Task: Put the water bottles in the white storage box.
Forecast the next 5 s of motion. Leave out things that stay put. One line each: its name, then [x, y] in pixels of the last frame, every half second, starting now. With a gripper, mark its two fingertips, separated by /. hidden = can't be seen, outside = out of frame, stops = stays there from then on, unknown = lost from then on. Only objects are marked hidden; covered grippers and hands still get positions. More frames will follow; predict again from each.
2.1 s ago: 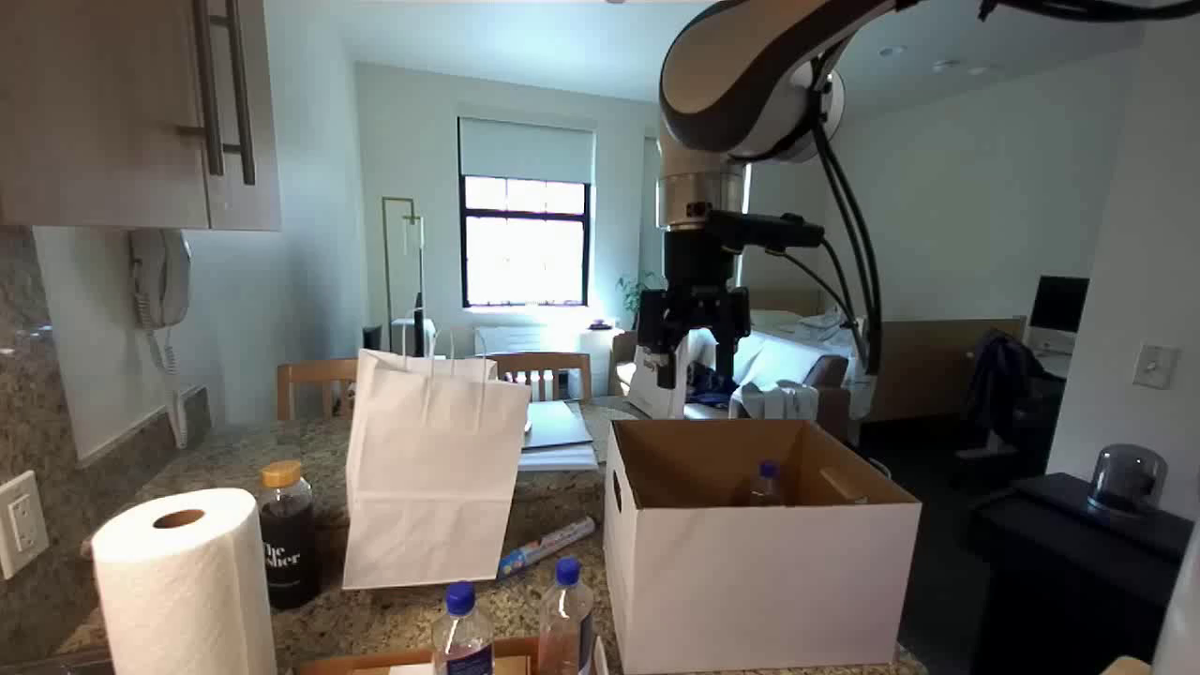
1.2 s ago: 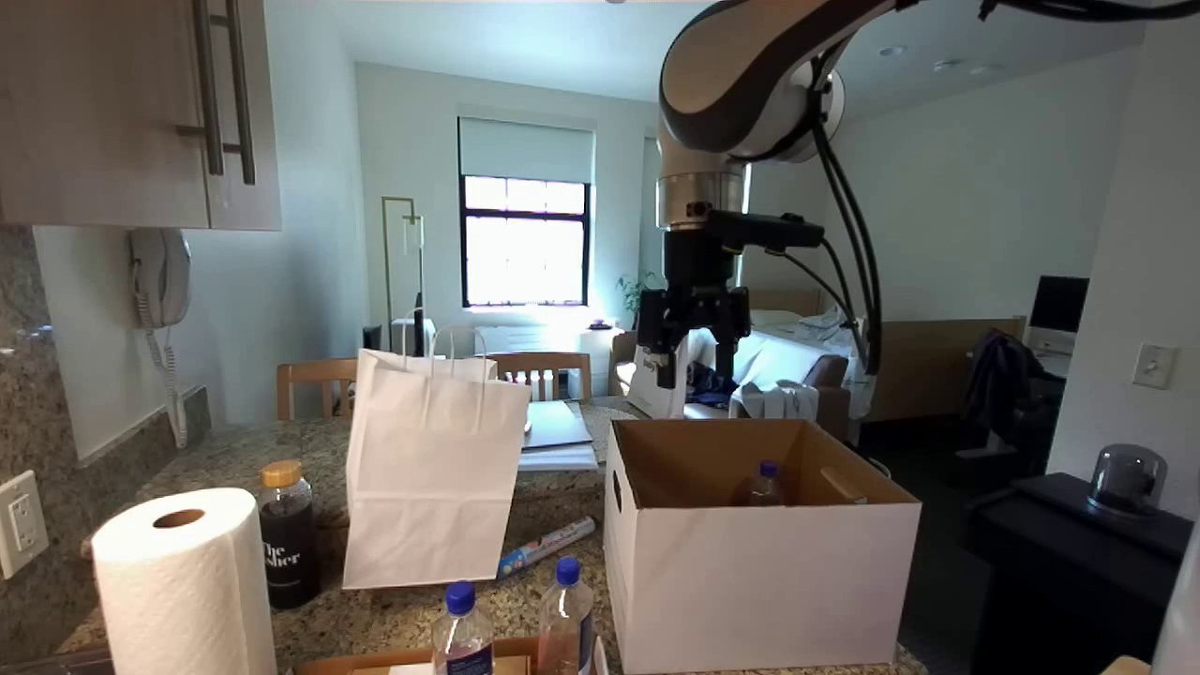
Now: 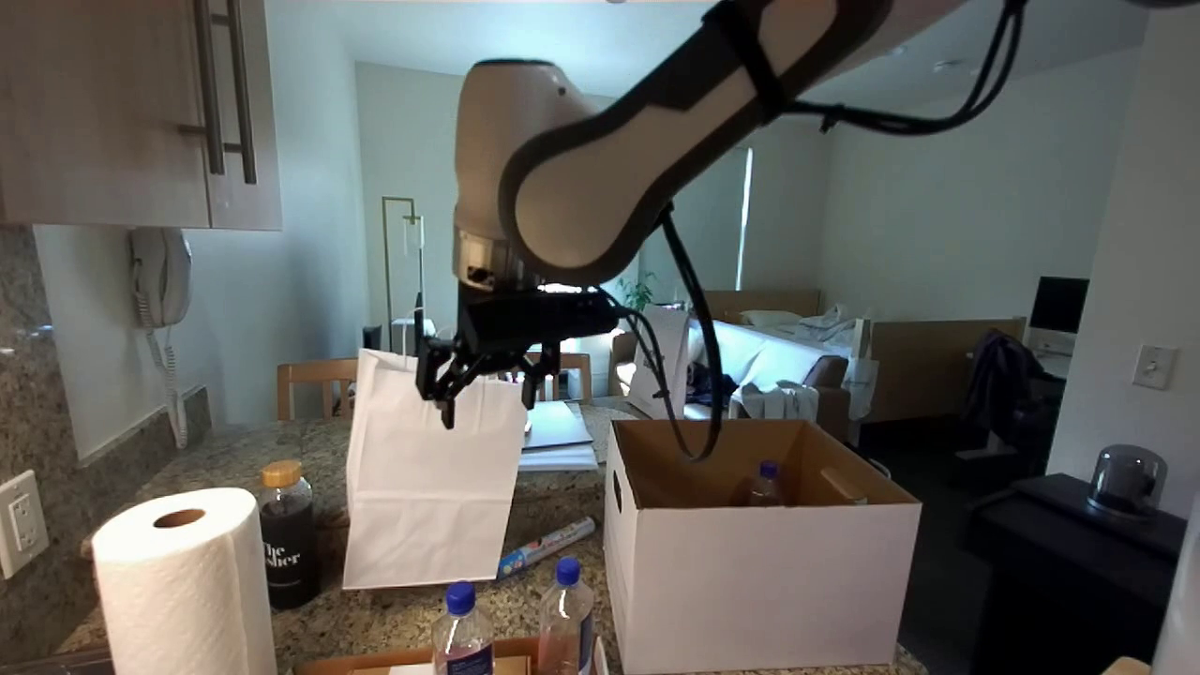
water bottle with blue cap: [463, 643] [463, 643] [463, 643] [463, 643] [463, 643] [463, 643] [491, 577] [533, 478] [576, 379] [653, 347] [730, 316]
gripper: [526, 405]/[453, 421] [477, 497]/[404, 530] [466, 563]/[390, 597] [489, 580]/[416, 616] [487, 600]/[437, 626] [477, 601]/[451, 615] [484, 593]/[457, 607] [527, 474]/[501, 487] [593, 323]/[570, 328] [711, 235]/[690, 235] [787, 249]/[766, 249]

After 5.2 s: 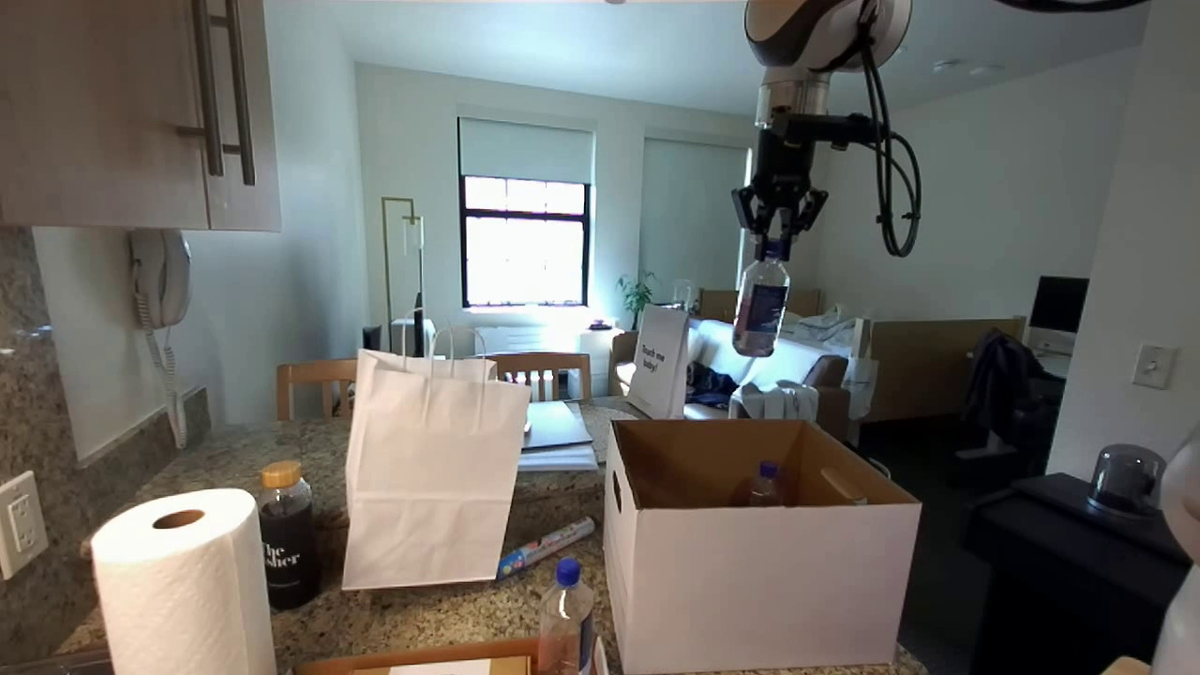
water bottle with blue cap: [761, 304] [765, 323] [755, 347] [743, 386] [726, 426] [701, 464] [676, 502] [674, 518] hidden hidden hidden
gripper: [783, 260]/[763, 260] [784, 277]/[764, 279] [775, 299]/[755, 300] [761, 338]/[741, 339] [732, 387]/[712, 390] [677, 436]/[657, 437] [672, 472]/[651, 471] [698, 497]/[668, 496] [722, 485]/[666, 485] [744, 455]/[684, 456] [766, 379]/[707, 386]

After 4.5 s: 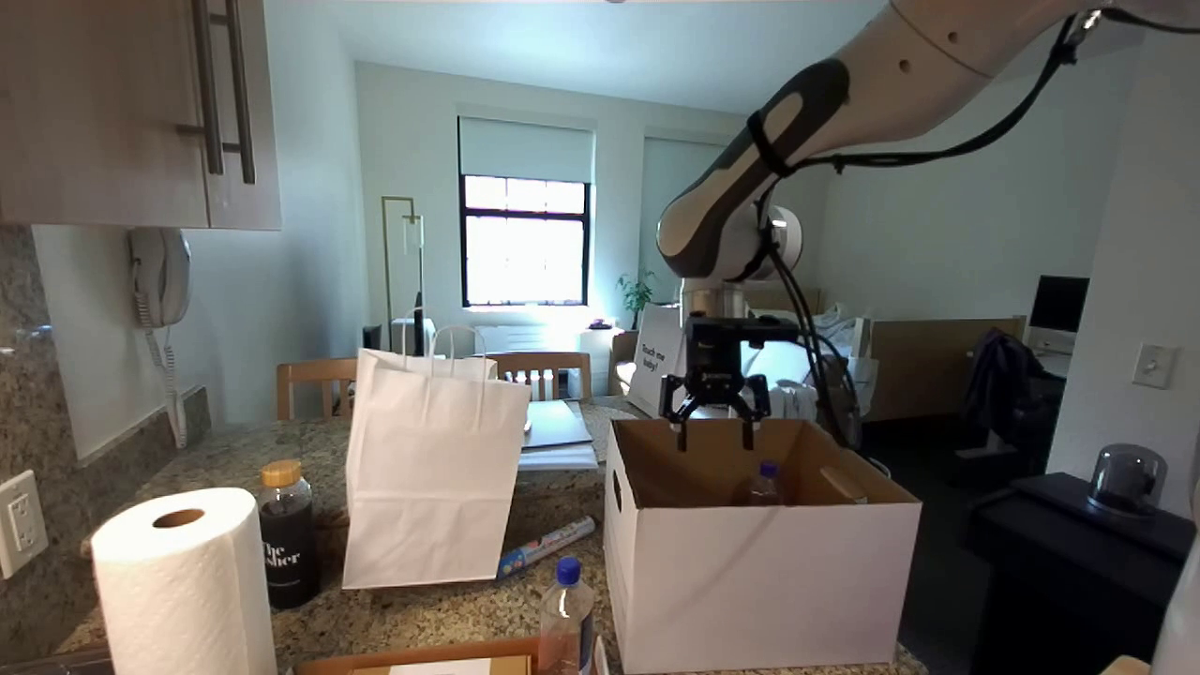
gripper: [747, 450]/[686, 452] [764, 375]/[705, 383] [724, 353]/[661, 352] [670, 362]/[605, 356] [649, 412]/[583, 408] [635, 450]/[569, 447] [617, 469]/[550, 471] [601, 485]/[534, 493] [601, 518]/[535, 534] [622, 533]/[558, 555] [591, 542]/[523, 553]

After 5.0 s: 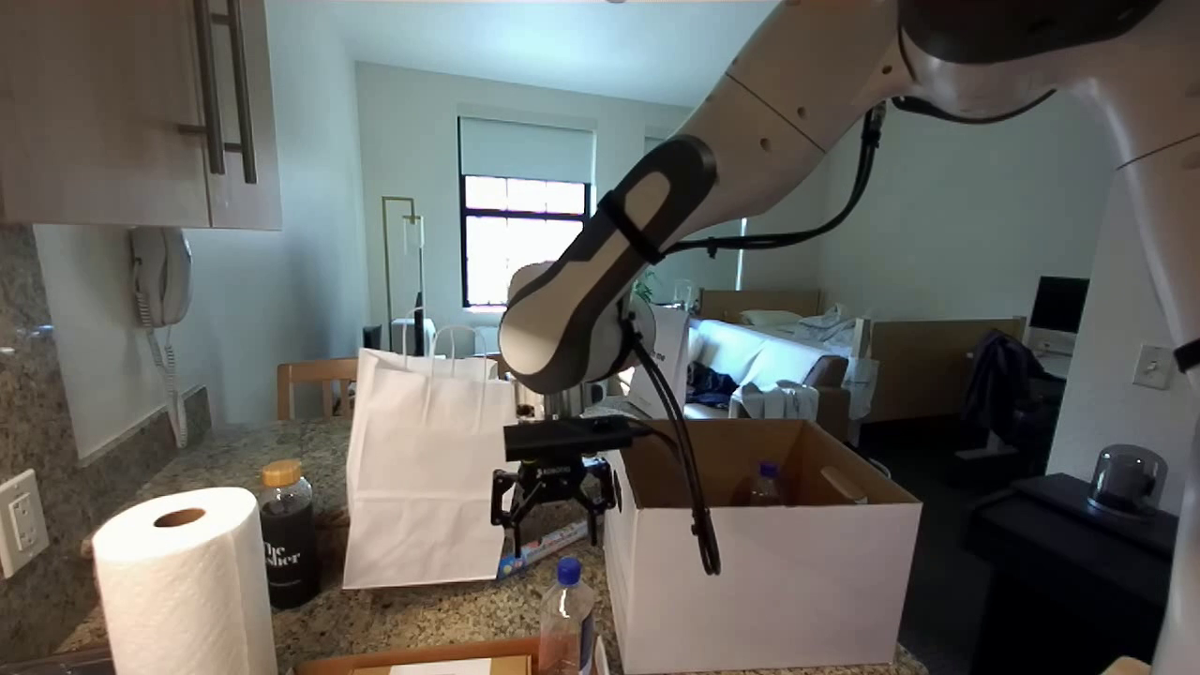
gripper: [591, 542]/[523, 553] [594, 596]/[524, 587] [602, 617]/[534, 605] [615, 603]/[548, 594] [595, 610]/[540, 604] [579, 589]/[558, 586] [570, 584]/[565, 584] [584, 596]/[545, 596] [618, 579]/[550, 580] [593, 570]/[554, 574] [573, 556]/[567, 557]

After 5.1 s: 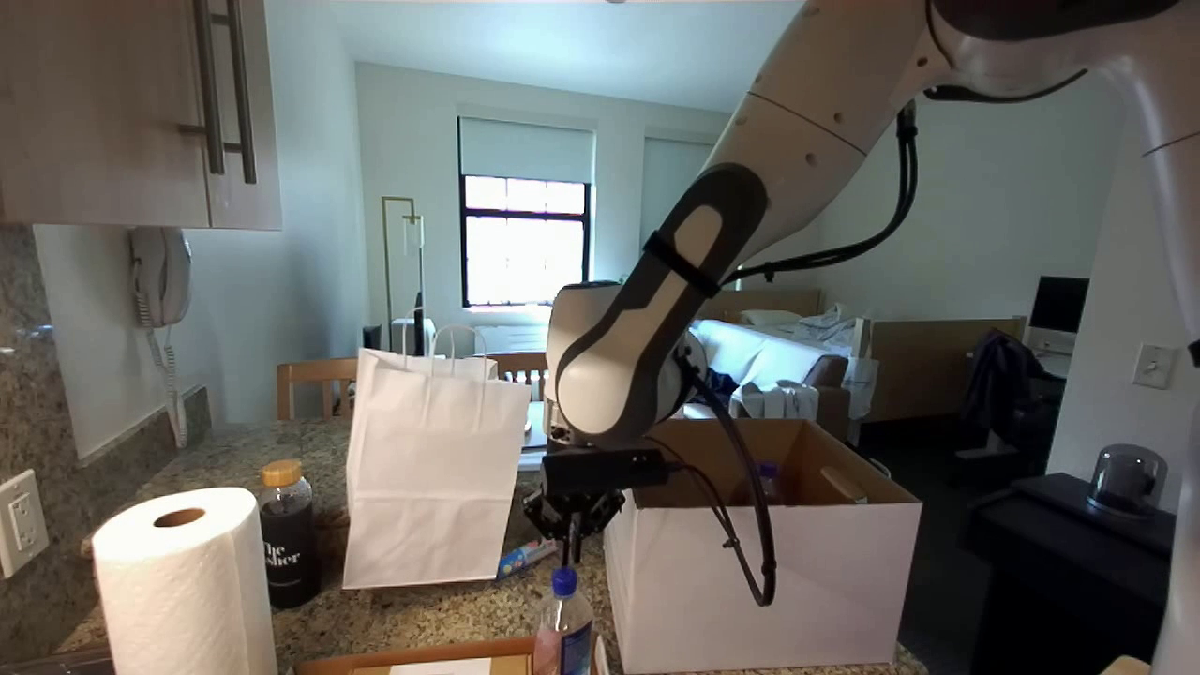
gripper: [574, 559]/[566, 560] [587, 575]/[546, 582] [604, 577]/[539, 588] [602, 580]/[537, 592] [594, 594]/[545, 604] [581, 592]/[548, 600] [575, 594]/[542, 604] [568, 596]/[533, 606] [589, 586]/[552, 595] [616, 568]/[552, 578] [601, 574]/[530, 581]

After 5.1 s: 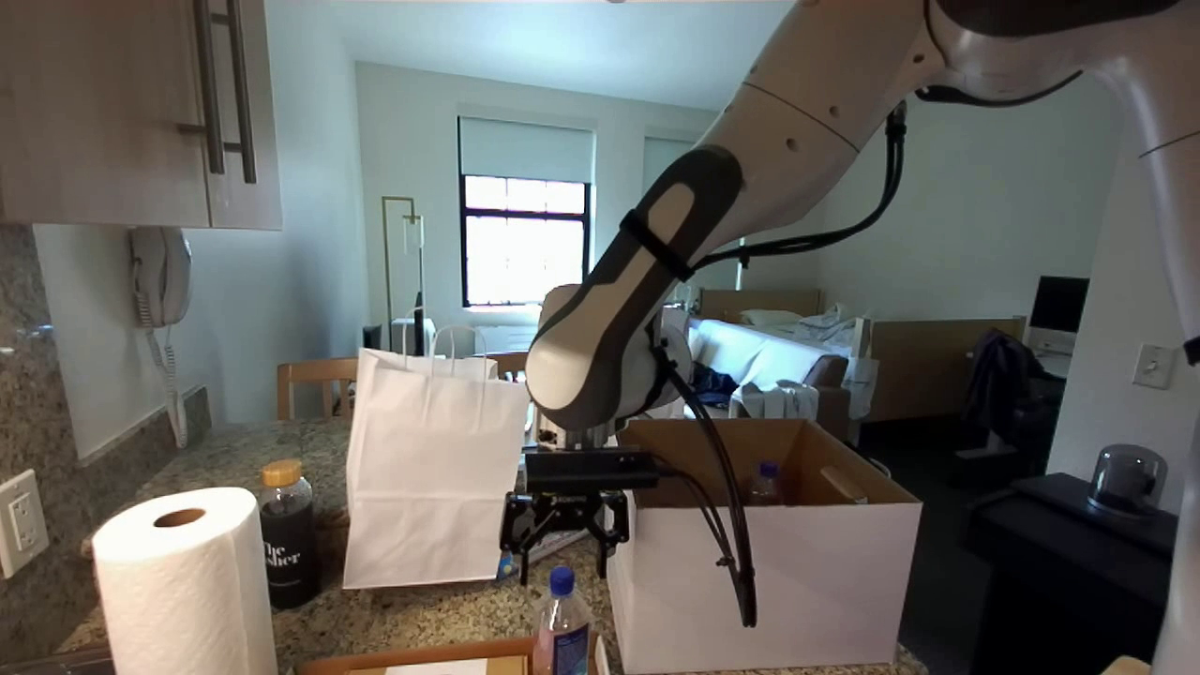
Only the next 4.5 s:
water bottle with blue cap: [563, 636] [563, 636] [565, 634] [568, 632] [576, 624] [595, 522] [659, 352] [698, 354] [727, 419] [756, 485]
gripper: [599, 574]/[528, 581] [596, 584]/[532, 588] [582, 597]/[552, 599] [582, 593]/[556, 594] [594, 581]/[567, 584] [616, 474]/[588, 477] [679, 304]/[653, 301] [778, 252]/[756, 247] [749, 341]/[729, 337] [770, 455]/[749, 454]

